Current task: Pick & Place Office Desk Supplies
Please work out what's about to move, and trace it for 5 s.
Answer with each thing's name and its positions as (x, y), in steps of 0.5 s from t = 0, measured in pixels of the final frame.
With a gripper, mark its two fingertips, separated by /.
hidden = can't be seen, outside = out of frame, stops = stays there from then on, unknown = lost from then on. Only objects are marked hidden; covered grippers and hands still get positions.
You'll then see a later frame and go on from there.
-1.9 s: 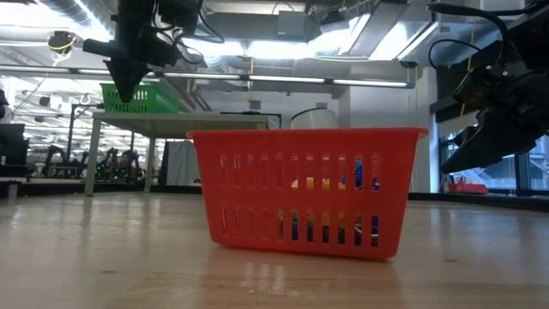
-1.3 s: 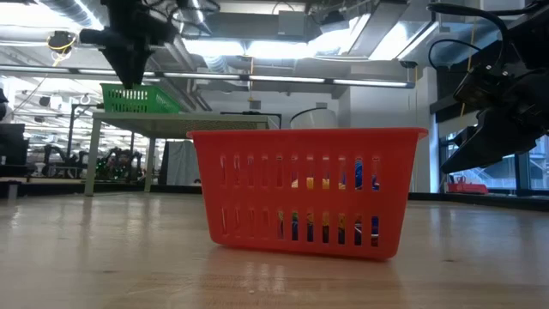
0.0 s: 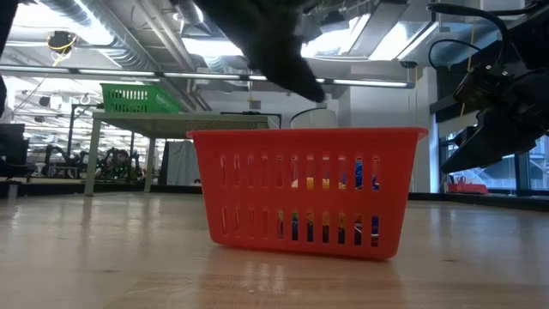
blue plastic basket: hidden hidden hidden hidden hidden (320, 58) (225, 65) (199, 92) (193, 96) (190, 97) (188, 98)
robot's left gripper: (317, 97)/(320, 98) (326, 151)/(332, 150) (318, 170)/(324, 171) (306, 184)/(308, 185) (321, 164)/(321, 164) (309, 49)/(309, 49) (212, 55)/(212, 55) (184, 86)/(184, 86) (179, 94)/(178, 94) (179, 95)/(177, 95) (184, 87)/(181, 88)

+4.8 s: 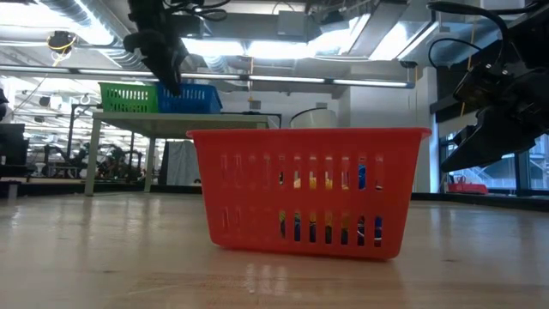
red plastic basket: (309, 191) (309, 191) (309, 191) (309, 191) (309, 191) (282, 189) (311, 132) (314, 34) (270, 66) (255, 84) (250, 91)
robot's left gripper: (179, 95)/(176, 95) (203, 68)/(200, 67) (256, 30)/(245, 21) (300, 84)/(269, 77) (297, 145)/(278, 149) (273, 203)/(257, 209) (291, 143)/(290, 143) outside (269, 58)/(269, 58) (256, 83)/(256, 83) (248, 90)/(248, 90)

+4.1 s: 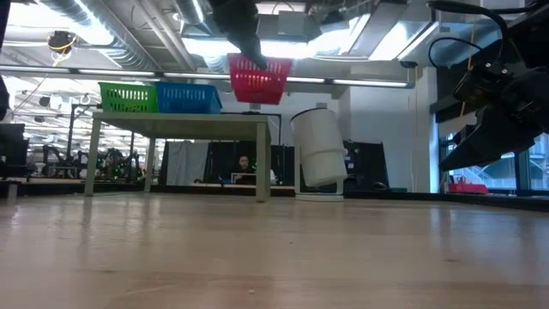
red plastic basket: (259, 79) (254, 86) (249, 92) (244, 99) stops
robot's left gripper: (264, 66)/(264, 66) (255, 85)/(255, 85) (248, 89)/(248, 89) (246, 91)/(246, 91) (246, 88)/(246, 89) (248, 31)/(248, 30) outside outside (179, 36)/(175, 29) (160, 75)/(157, 70) (156, 85)/(153, 81)

